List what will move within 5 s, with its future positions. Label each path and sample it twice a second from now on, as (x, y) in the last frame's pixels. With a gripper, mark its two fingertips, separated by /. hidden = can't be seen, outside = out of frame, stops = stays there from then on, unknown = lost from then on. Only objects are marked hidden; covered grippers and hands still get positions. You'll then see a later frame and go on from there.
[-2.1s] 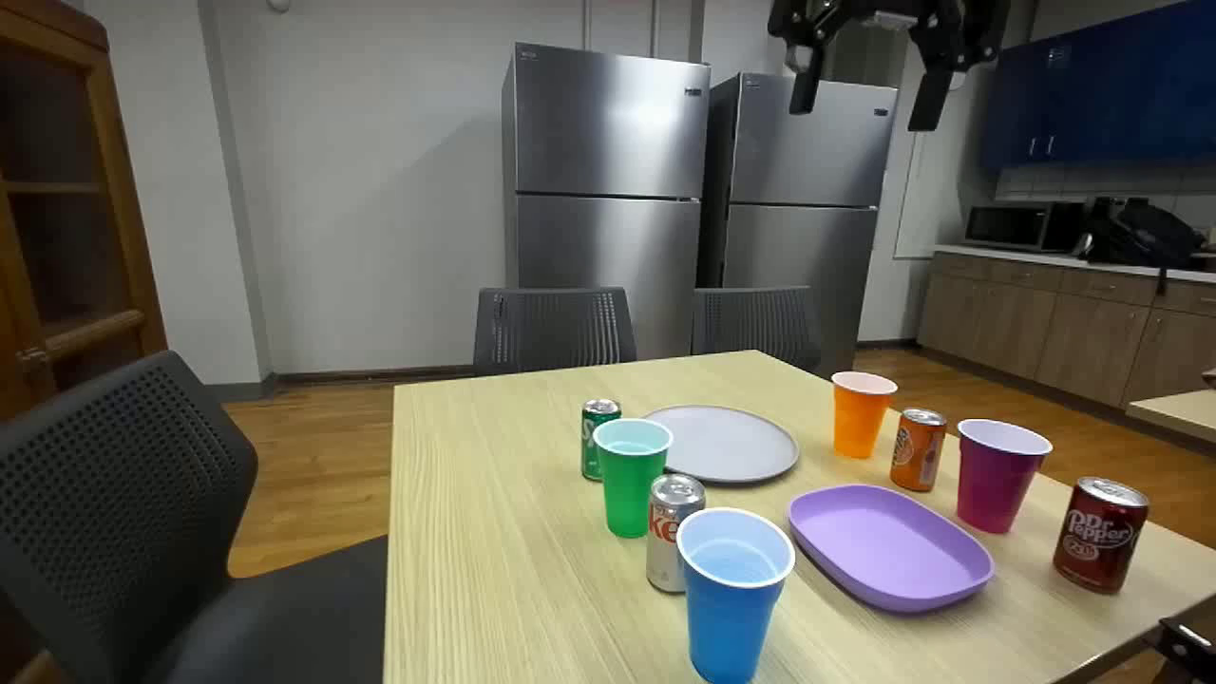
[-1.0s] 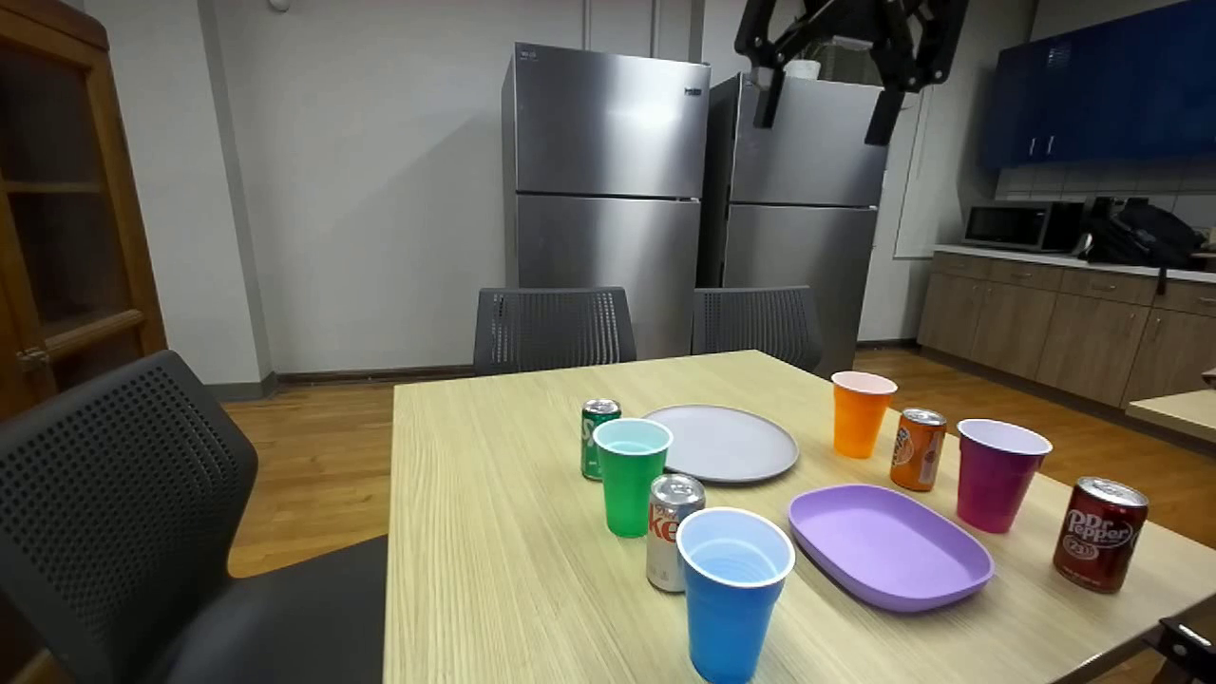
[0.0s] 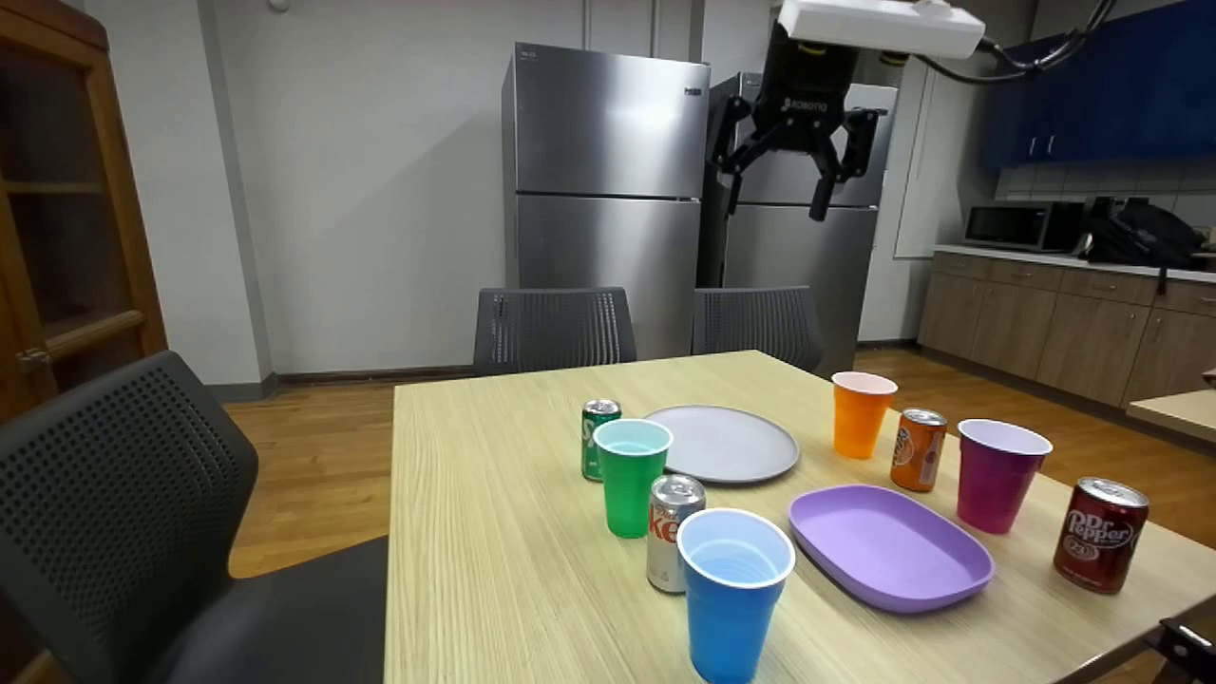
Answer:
orange plastic cup: (861, 414) (861, 414) (861, 414) (861, 414) (861, 414) (861, 414) (861, 414) (868, 408) (880, 397) (860, 357) (807, 334)
gripper: (811, 217)/(732, 213) (825, 245)/(752, 241) (848, 282)/(779, 280) (856, 323)/(792, 323) (855, 350)/(795, 351) (851, 375)/(795, 376) (851, 389)/(803, 391) (849, 390)/(834, 391) (857, 372)/(854, 372) (840, 329)/(837, 329) (782, 306)/(780, 306)

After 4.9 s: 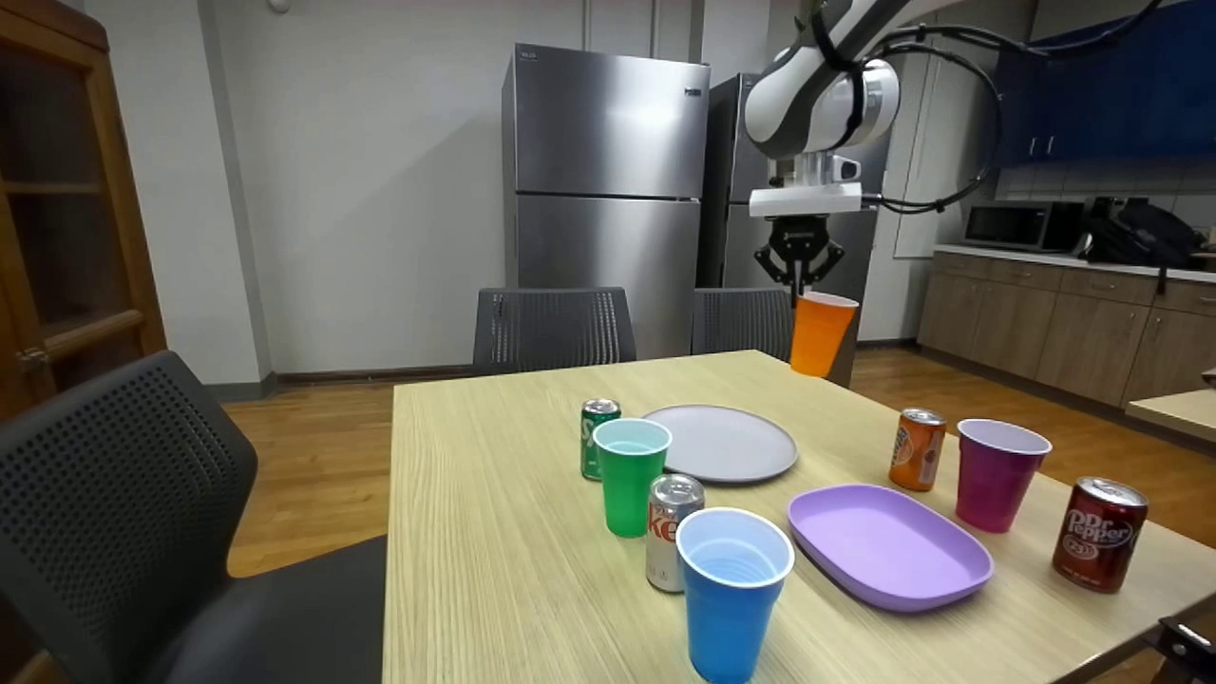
orange plastic cup: (821, 334) (769, 334) (731, 339) (718, 356) (711, 372) (701, 386) (692, 399) (688, 406) (679, 413) stops
gripper: (799, 307)/(796, 307) (745, 307)/(742, 307) (707, 312)/(704, 312) (695, 329)/(692, 329) (688, 345)/(686, 345) (678, 361)/(675, 361) (672, 373)/(669, 373) (670, 379)/(667, 379) (681, 377)/(650, 375) (677, 354)/(624, 351) (653, 341)/(599, 337)

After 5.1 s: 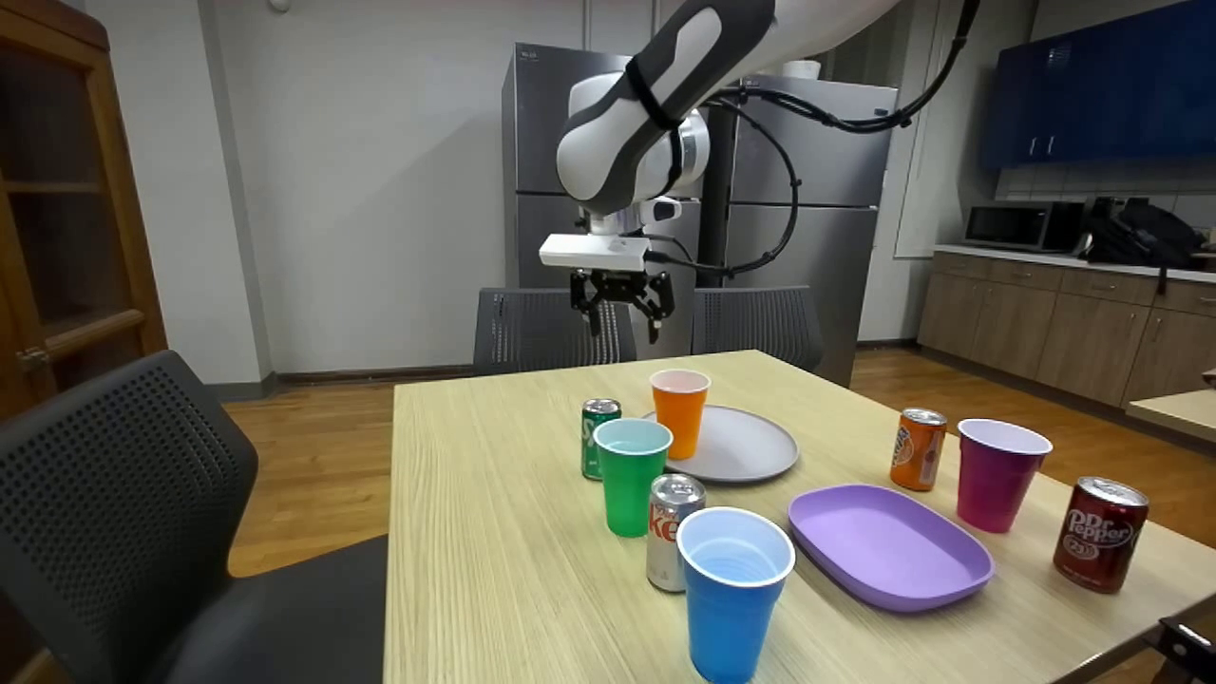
green Sprite can: (600, 439) (600, 439) (600, 439) (600, 439) (600, 439) (600, 439) (602, 439) (605, 435) (608, 425) (613, 407) (629, 393)
gripper: (652, 340)/(598, 336) (652, 342)/(598, 338) (638, 361)/(583, 357) (630, 378)/(573, 375) (628, 399)/(570, 399) (631, 420)/(573, 421) (624, 430)/(585, 431) (626, 429)/(587, 430) (629, 424)/(590, 424) (635, 400)/(596, 399) (651, 385)/(610, 383)

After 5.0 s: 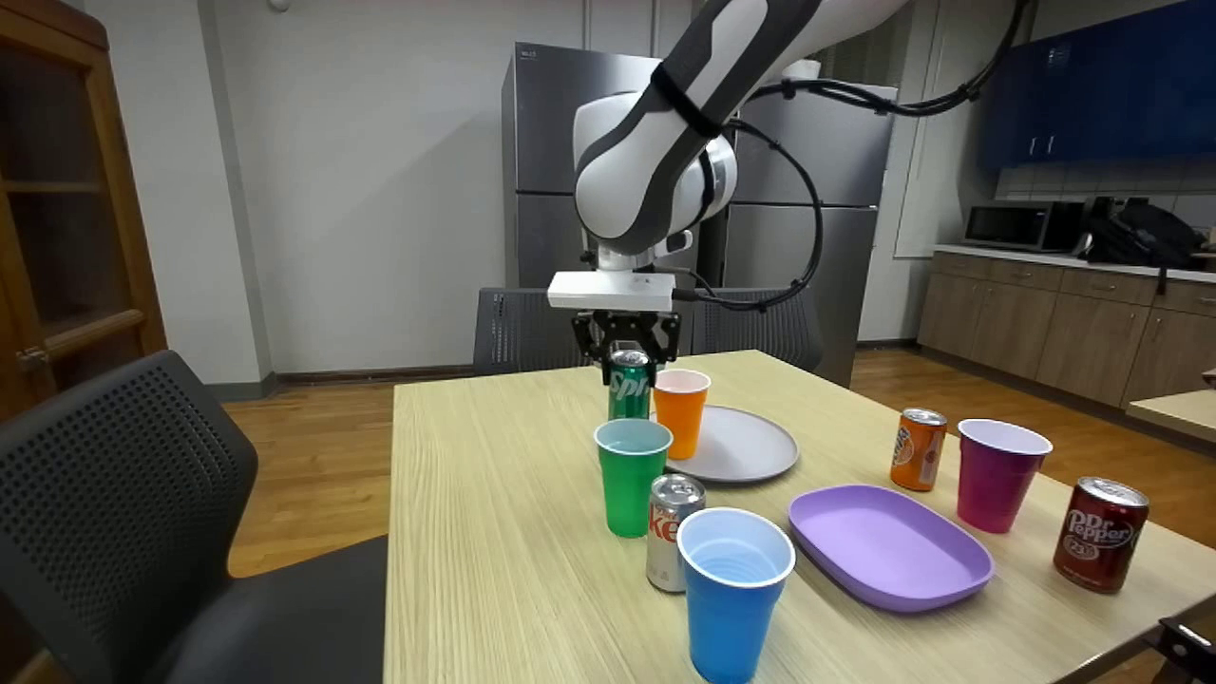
green Sprite can: (629, 393) (668, 404) (719, 423) (770, 444) (821, 464) (831, 488) (832, 499) stops
gripper: (651, 385)/(610, 383) (691, 396)/(646, 394) (747, 420)/(697, 417) (813, 435)/(760, 432) (848, 454)/(794, 450) (860, 478)/(806, 475) (861, 489)/(806, 486) (872, 474)/(792, 469) (856, 424)/(777, 418) (807, 390)/(731, 386) (743, 379)/(670, 376)

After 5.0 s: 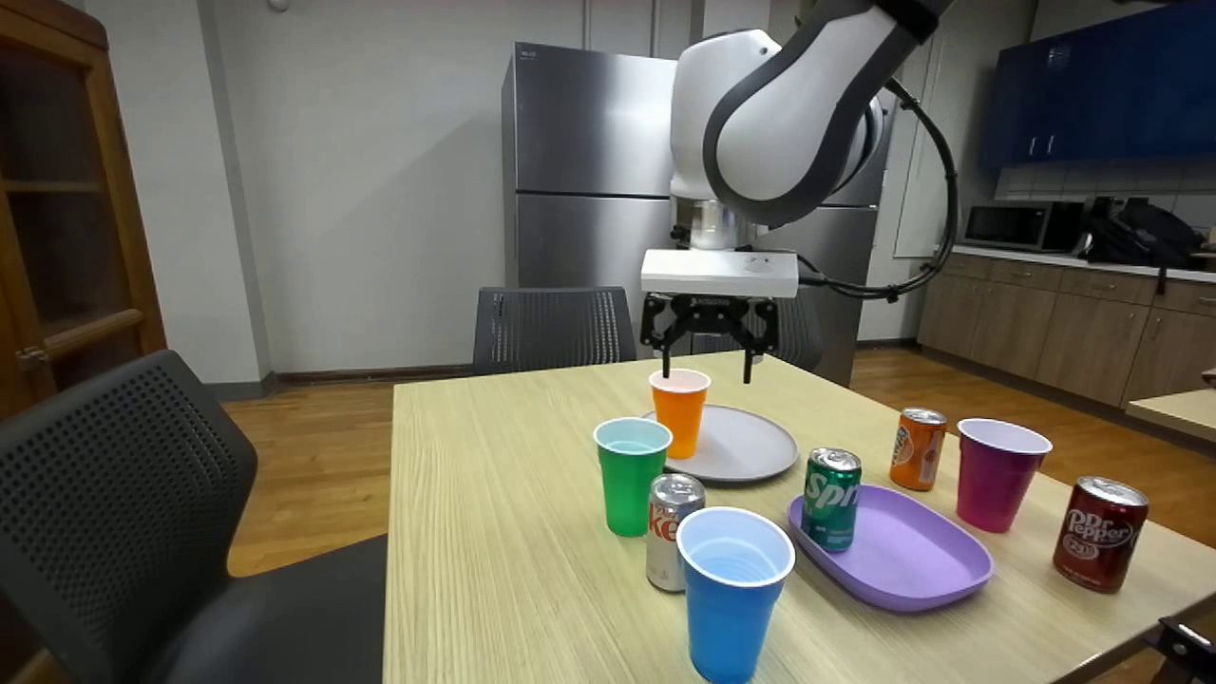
green plastic cup: (631, 475) (631, 475) (631, 474) (631, 473) (629, 472) (622, 469) (617, 457) (626, 418) (665, 385) (722, 373) (770, 367)
gripper: (743, 379)/(670, 376) (703, 400)/(632, 402) (686, 419)/(617, 425) (677, 428)/(609, 435) (678, 433)/(617, 441) (660, 452)/(637, 455) (647, 444)/(643, 444) (651, 402)/(647, 402) (696, 365)/(692, 365) (760, 352)/(756, 352) (801, 353)/(797, 353)

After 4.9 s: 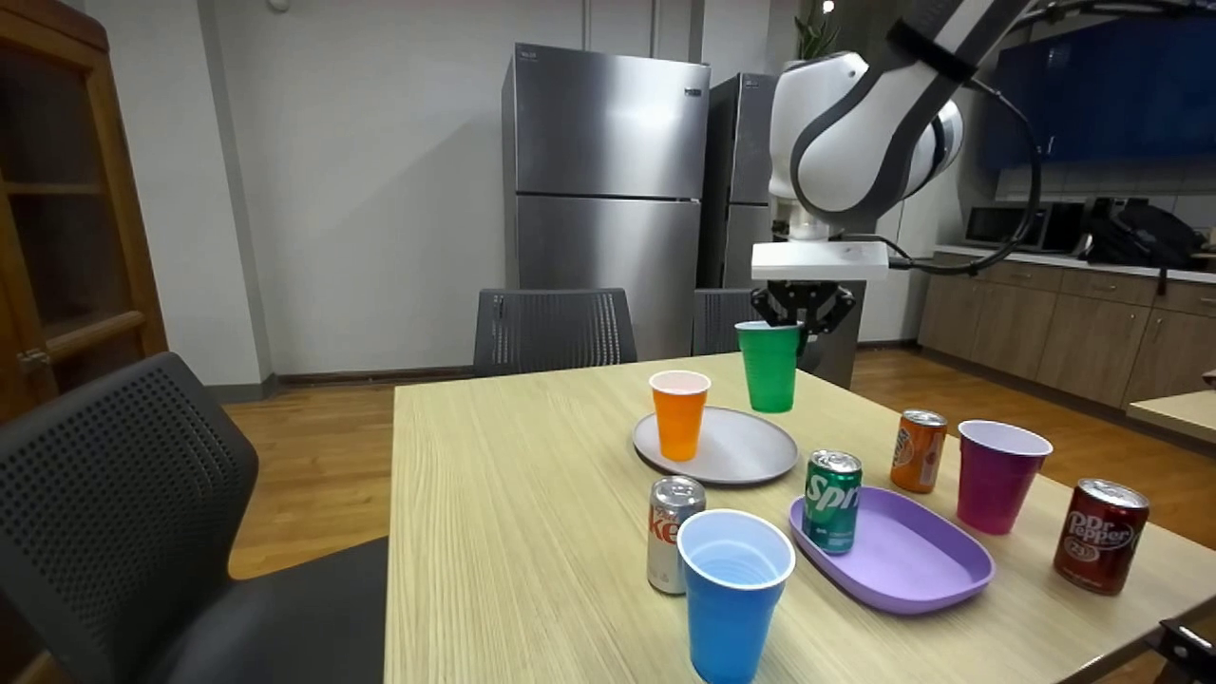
green plastic cup: (769, 367) (772, 367) (760, 365) (742, 371) (714, 374) (696, 379) (690, 382) (688, 384) (696, 386) (705, 387) (707, 388)
gripper: (798, 353)/(794, 353) (802, 357)/(798, 357) (789, 357)/(785, 357) (770, 364)/(766, 363) (737, 368)/(735, 367) (720, 372)/(717, 372) (712, 376)/(709, 375) (712, 377)/(708, 377) (723, 371)/(693, 369) (731, 352)/(685, 347) (747, 340)/(698, 331)

